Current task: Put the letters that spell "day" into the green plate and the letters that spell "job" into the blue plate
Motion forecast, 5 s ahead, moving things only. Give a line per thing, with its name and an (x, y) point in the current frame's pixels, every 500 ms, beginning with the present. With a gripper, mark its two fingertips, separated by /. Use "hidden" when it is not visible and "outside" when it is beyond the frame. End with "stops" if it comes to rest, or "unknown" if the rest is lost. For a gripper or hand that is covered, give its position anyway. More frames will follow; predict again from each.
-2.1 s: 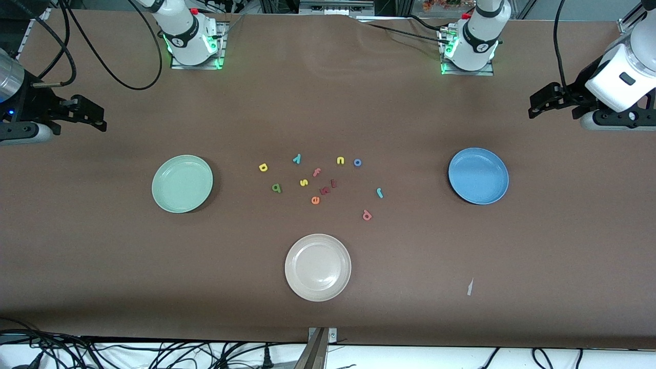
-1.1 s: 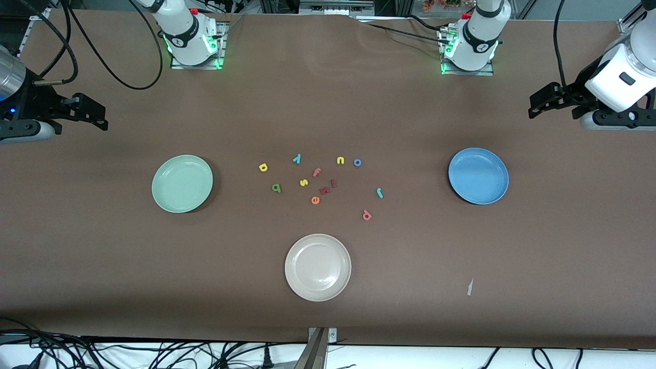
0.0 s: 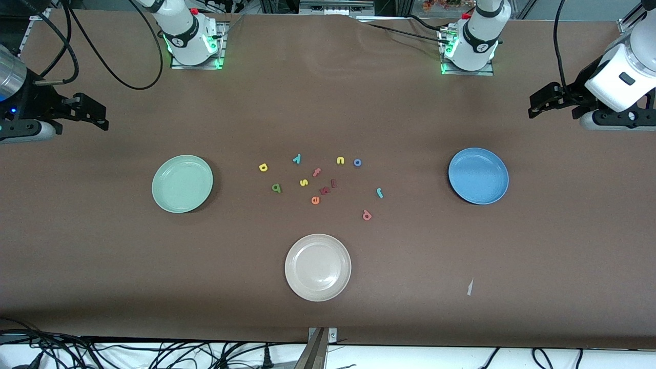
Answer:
robot's left gripper: (531, 114)/(571, 114) (532, 113)/(572, 115) (532, 113)/(572, 115) (532, 113)/(572, 115) (532, 113)/(573, 115) (533, 113)/(574, 115) (533, 113)/(574, 115) (534, 113)/(575, 115) (534, 111)/(575, 113) (531, 112)/(571, 114) (488, 129)/(525, 134)

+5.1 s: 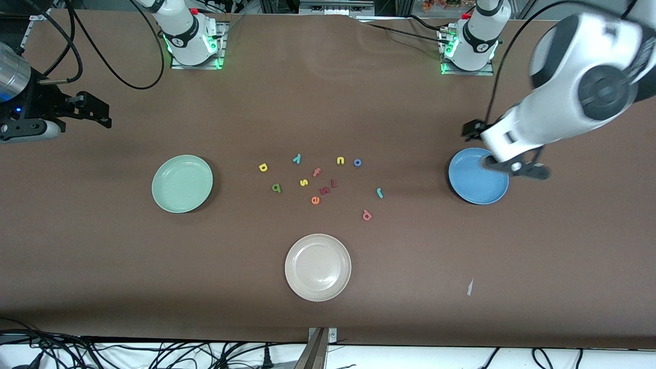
robot's left gripper: (470, 137)/(506, 145) (404, 186)/(434, 196) (380, 214)/(409, 209) (359, 215)/(382, 203) (362, 218)/(378, 208) (361, 219)/(376, 210) (364, 218)/(371, 214) (370, 220)/(378, 216) (408, 203)/(417, 201) (442, 180)/(451, 179) (470, 181)/(478, 181)
robot's right gripper: (68, 128)/(109, 124) (79, 130)/(120, 125) (92, 134)/(130, 129) (130, 153)/(164, 147) (184, 180)/(214, 174) (218, 187)/(246, 181) (248, 176)/(275, 174) (248, 177)/(275, 175) (244, 165)/(270, 163) stops

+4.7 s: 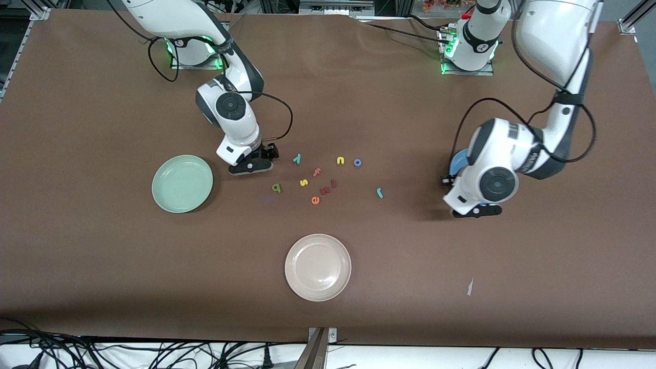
robot's left gripper: (455, 178)/(464, 177) (466, 180)/(474, 180) (452, 179)/(476, 181) (415, 177)/(444, 179) (366, 189)/(392, 186) (368, 198)/(388, 195) (371, 196)/(385, 194) (373, 194)/(381, 193) (376, 192)/(379, 192) (414, 185)/(417, 185) (470, 183)/(474, 183)
robot's right gripper: (244, 166)/(270, 162) (246, 168)/(271, 162) (248, 168)/(271, 163) (251, 169)/(270, 165) (255, 169)/(269, 165) (258, 169)/(268, 166) (260, 169)/(267, 167) (225, 174)/(233, 171) (179, 175)/(189, 172) (185, 175)/(210, 168) (241, 185)/(266, 179)

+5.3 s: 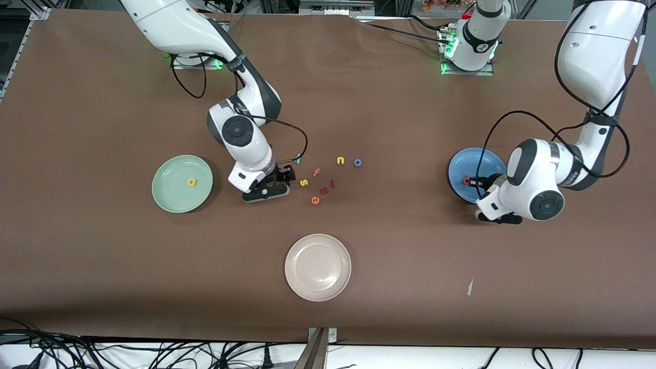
robot's left gripper: (477, 178)/(480, 179) (467, 166)/(475, 167) (446, 155)/(473, 160) (395, 152)/(424, 152) (353, 160)/(377, 156) (348, 162)/(366, 160) (349, 162)/(364, 161) (352, 163)/(359, 163) (389, 167)/(397, 166) (461, 184)/(470, 185) (492, 174)/(500, 175)
robot's right gripper: (263, 189)/(288, 184) (267, 191)/(290, 186) (267, 189)/(289, 184) (270, 189)/(286, 185) (272, 189)/(282, 186) (259, 190)/(266, 188) (209, 177)/(217, 174) (173, 163)/(190, 157) (188, 165)/(213, 158) (242, 159)/(265, 159) (277, 150)/(299, 155)

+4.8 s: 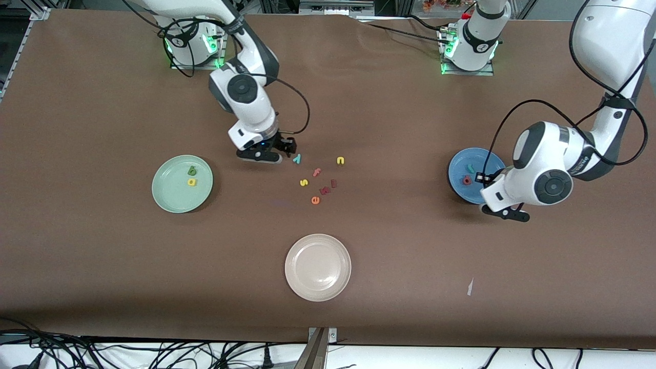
teal letter y: (297, 159) hidden hidden hidden hidden hidden hidden hidden (169, 198) stops
robot's left gripper: (483, 180)/(491, 182) (490, 169)/(498, 171) (481, 166)/(506, 171) (502, 153)/(537, 161) (529, 158)/(570, 166) (526, 156)/(564, 160) (539, 131)/(579, 134) stops
robot's right gripper: (265, 153)/(287, 156) (284, 152)/(305, 157) (286, 153)/(305, 157) (291, 156)/(302, 158) (291, 158)/(299, 159) (293, 159)/(297, 160) (269, 168)/(273, 168) (196, 171)/(202, 170) (163, 162)/(173, 160) (149, 164)/(180, 159) (117, 143)/(155, 138)

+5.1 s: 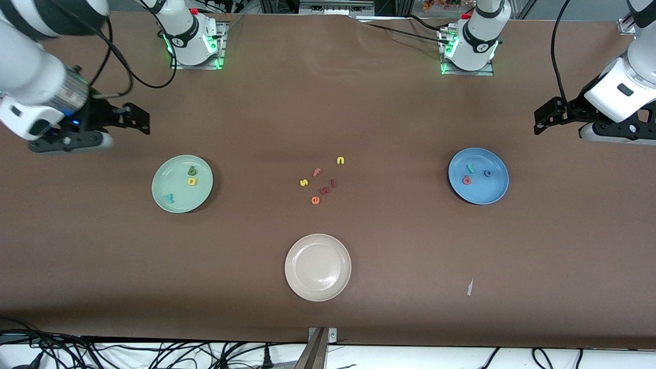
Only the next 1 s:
robot's right gripper: (108, 135)/(146, 131) (84, 131)/(122, 126) (80, 134)/(119, 130)

